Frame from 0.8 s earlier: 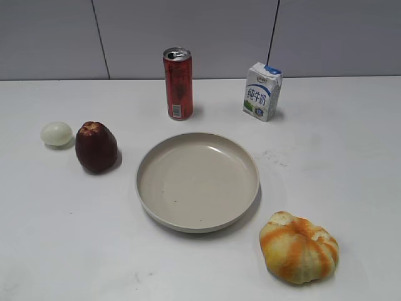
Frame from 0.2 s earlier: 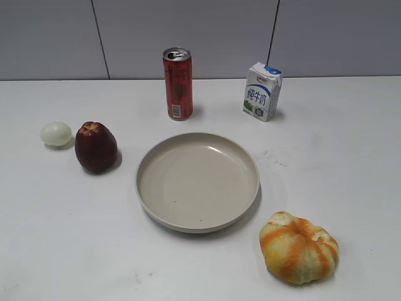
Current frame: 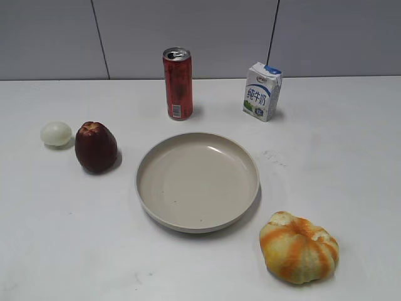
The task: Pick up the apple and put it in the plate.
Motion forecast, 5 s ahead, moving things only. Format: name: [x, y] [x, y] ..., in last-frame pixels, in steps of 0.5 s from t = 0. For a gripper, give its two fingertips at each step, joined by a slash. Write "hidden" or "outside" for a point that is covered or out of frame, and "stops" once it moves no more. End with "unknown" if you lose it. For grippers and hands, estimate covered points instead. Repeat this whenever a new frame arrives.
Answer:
dark red apple: [96, 147] [96, 147] [96, 147] [96, 147] [96, 147] [95, 150] [161, 130] [202, 159] [204, 166] stops
robot's left gripper: outside outside outside/[23, 100] [65, 92]/[95, 99] [86, 129]/[113, 139] [84, 137]/[109, 147] [157, 112]/[181, 127] [197, 144]/[219, 163] [187, 139]/[214, 162] [68, 69]/[99, 78] outside

